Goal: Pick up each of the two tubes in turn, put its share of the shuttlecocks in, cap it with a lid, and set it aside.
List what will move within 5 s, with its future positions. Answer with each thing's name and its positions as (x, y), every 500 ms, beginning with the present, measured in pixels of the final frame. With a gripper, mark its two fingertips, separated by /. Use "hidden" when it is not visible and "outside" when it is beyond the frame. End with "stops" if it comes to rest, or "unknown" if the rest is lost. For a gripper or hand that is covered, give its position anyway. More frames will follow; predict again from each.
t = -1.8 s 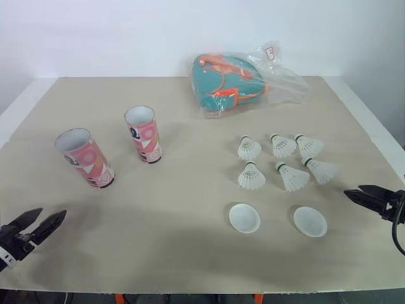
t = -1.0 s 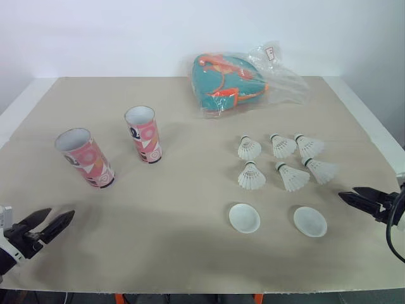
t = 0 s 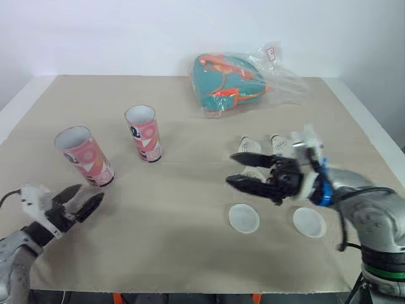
pink patterned tube: (85, 157) (89, 151) (93, 149) (97, 146) (101, 144) (104, 144) (111, 163) (125, 182) (136, 191) stops
white shuttlecock: (251, 176) (251, 176) (251, 176) (251, 176) (251, 176) (251, 176) (251, 176) (251, 176) (256, 176) (257, 173) (248, 169)
left gripper: (82, 184)/(104, 193) (88, 174)/(111, 181) (94, 164)/(120, 170) (99, 157)/(127, 163) (103, 155)/(132, 161) (106, 154)/(134, 161) (117, 169)/(134, 182) (129, 187)/(137, 206) (135, 196)/(140, 218) stops
right gripper: (226, 180)/(230, 156) (209, 198)/(215, 174) (209, 198)/(216, 173) (209, 190)/(218, 166) (206, 174)/(219, 151) (205, 159)/(218, 137) (221, 174)/(234, 153) (233, 187)/(247, 170) (237, 187)/(255, 175) (238, 181)/(255, 173) (235, 174)/(244, 171)

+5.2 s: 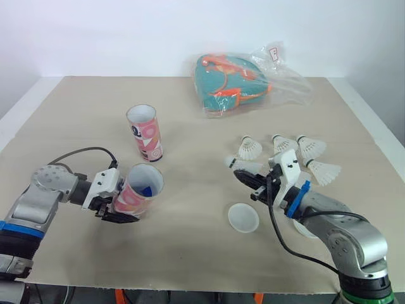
pink patterned tube: (138, 191) (140, 189) (145, 186) (147, 185) (147, 184) (148, 184) (149, 184) (151, 187) (153, 187) (154, 187) (156, 187)
white shuttlecock: (244, 167) (206, 157) (172, 160) (152, 175) hidden hidden hidden hidden hidden hidden hidden
white shuttlecock: (249, 148) (249, 148) hidden hidden (254, 149) (256, 149) (256, 148) (228, 122) (185, 170) (173, 168) (165, 168)
white shuttlecock: (323, 172) hidden hidden (327, 173) (329, 173) (331, 173) (332, 174) (332, 174) hidden hidden (332, 174)
left gripper: (135, 197)/(139, 220) (137, 196)/(141, 219) (141, 194)/(143, 216) (142, 193)/(144, 215) (143, 193)/(146, 215) (145, 193)/(148, 215) (146, 193)/(149, 216) (148, 196)/(152, 219) (151, 198)/(154, 220) stops
right gripper: (234, 172)/(240, 170) (200, 168)/(205, 165) (172, 174)/(175, 166) (179, 184)/(176, 166) (220, 168)/(230, 157) (238, 159)/(251, 149) (244, 147)/(250, 143) (215, 127)/(221, 125) (181, 185)/(185, 180) (179, 185)/(175, 170) (200, 189)/(196, 170)

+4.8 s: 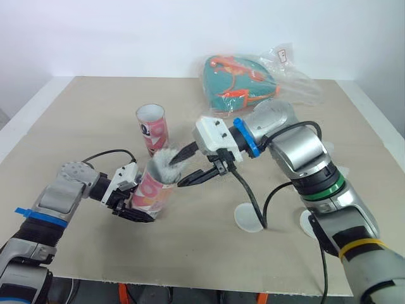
pink patterned tube: (153, 133) (155, 133) (158, 132) (158, 132) (158, 132) (160, 132) (161, 131) (160, 131) stops
white shuttlecock: (165, 167) (165, 170) (165, 174) (165, 175) (165, 175) (166, 176) (167, 175) hidden hidden hidden hidden
white shuttlecock: hidden hidden (304, 179) (304, 179) (304, 179) (298, 176) (234, 160) (188, 166) (166, 173) stops
right gripper: (177, 185)/(169, 164) (235, 195)/(236, 180) (293, 206)/(304, 195) (299, 198)/(312, 190) (292, 186)/(306, 179) (285, 176)/(292, 173) (222, 168)/(227, 165) (192, 176)/(184, 155) (182, 170)/(166, 132) (178, 156)/(177, 151) (166, 175)/(165, 172)

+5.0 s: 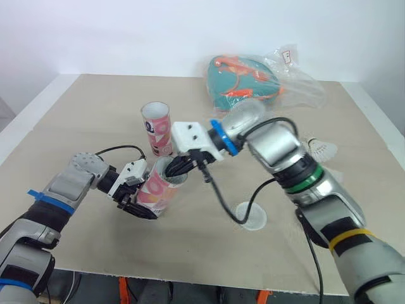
pink patterned tube: (161, 186) (160, 185) (167, 182) (185, 177) (202, 182) (208, 185) stops
pink patterned tube: (158, 130) (158, 130) (156, 128) (152, 127) (151, 127) (151, 127) (151, 127) (149, 127) (147, 128) stops
white shuttlecock: (168, 174) (167, 174) (173, 169) (187, 163) (203, 170) (209, 175) (209, 174) (211, 175) hidden hidden hidden
white shuttlecock: (325, 175) (325, 175) (327, 176) hidden hidden hidden hidden (318, 170) (315, 168) stops
round white lid: (251, 216) (251, 216) (251, 216) (249, 214) (247, 213) (247, 213) (256, 215) (235, 149) (213, 165) (213, 167) (212, 169)
left gripper: (156, 196)/(158, 218) (156, 195)/(158, 217) (165, 192)/(168, 214) (189, 187)/(194, 209) (208, 189)/(213, 211) (213, 191)/(218, 212) (214, 191)/(219, 212) (213, 194)/(217, 217) (211, 195)/(214, 217) stops
right gripper: (166, 175)/(165, 172) (161, 178)/(159, 174) (194, 161)/(192, 158) (238, 184)/(234, 169) (249, 214)/(244, 191) (249, 212)/(244, 192) (249, 203)/(249, 199) (231, 135)/(230, 130) (205, 150)/(203, 146) (205, 156)/(200, 144) (205, 162)/(197, 141)

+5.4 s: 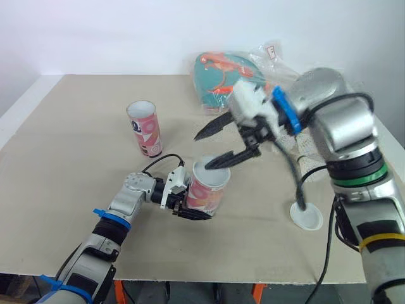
pink patterned tube: (207, 187) (206, 187) (205, 187) (203, 189) (200, 193) (198, 194) (194, 193) (199, 190) (273, 182) (348, 174) (393, 171)
round white lid: (211, 170) (209, 171) (207, 171) (205, 174) (202, 179) (198, 181) (194, 178) (180, 177) hidden hidden hidden
left gripper: (209, 195)/(212, 217) (209, 195)/(212, 217) (208, 195)/(212, 217) (205, 194)/(208, 220) (194, 192)/(193, 223) (168, 187)/(169, 217) (157, 188)/(159, 224) (161, 187)/(165, 221) (180, 178)/(184, 211) (200, 170)/(202, 201) (211, 165)/(214, 195)
right gripper: (204, 167)/(194, 139) (209, 164)/(200, 139) (213, 160)/(205, 138) (224, 172)/(218, 148) (238, 205)/(235, 172) (218, 219)/(219, 188) (195, 215)/(199, 185) (200, 210)/(203, 185) (268, 196)/(276, 178) (336, 181)/(350, 171) (371, 176)/(394, 168)

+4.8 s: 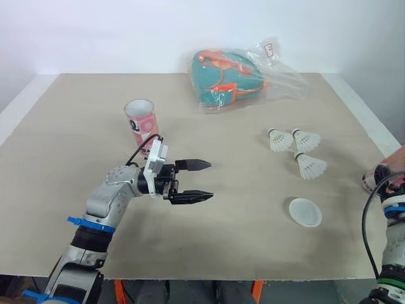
pink patterned tube: (392, 170) (393, 174) (396, 179) (391, 172) (400, 185) (399, 184) (399, 184) (399, 184) (397, 181) (393, 178) (391, 175)
pink patterned tube: (142, 128) (142, 128) (144, 128) (142, 128) (149, 125) (149, 124) (153, 124) (157, 123) (161, 132) (156, 161) (152, 183)
white shuttlecock: (309, 165) (309, 165) (313, 167) (306, 164) (318, 169) (316, 168) (316, 168) (316, 168) (314, 167) (311, 165) (307, 164)
left gripper: (211, 165)/(214, 194) (211, 166)/(215, 196) (210, 167)/(213, 198) (175, 182)/(185, 206) (134, 166)/(155, 173) (138, 143)/(157, 153) (145, 140)/(165, 149) (152, 137)/(173, 145) (158, 141)/(173, 154) (153, 166)/(159, 186) (149, 186)/(149, 210)
right gripper: (377, 172)/(394, 167) (363, 181)/(394, 171) (371, 205)/(402, 204) (309, 193)/(326, 174) (220, 187)/(231, 160) (211, 183)/(226, 159) (216, 175)/(234, 152) (221, 167)/(241, 144) (240, 157)/(264, 142) (252, 150)/(278, 140) (252, 145)/(276, 136)

